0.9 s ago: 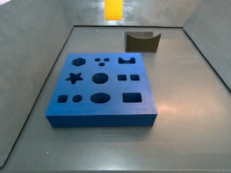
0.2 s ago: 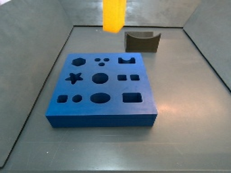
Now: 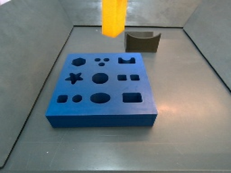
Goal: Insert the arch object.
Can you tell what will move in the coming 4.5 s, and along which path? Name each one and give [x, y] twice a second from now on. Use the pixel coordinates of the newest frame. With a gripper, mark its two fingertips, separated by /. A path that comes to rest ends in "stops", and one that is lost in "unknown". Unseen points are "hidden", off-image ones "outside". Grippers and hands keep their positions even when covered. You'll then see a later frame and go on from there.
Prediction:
orange arch block: [114, 12] [113, 19] [113, 28] [115, 30] [124, 34] [132, 37] [132, 41] [129, 45] [129, 54] [129, 60]
gripper: outside [123, 10]/[110, 5] [119, 24]/[111, 18] [116, 27]/[113, 20] [124, 26]/[123, 20] [137, 32]/[136, 27] [134, 40]/[133, 34] [128, 42]/[128, 36] [130, 53]/[129, 47] [129, 61]/[129, 54]

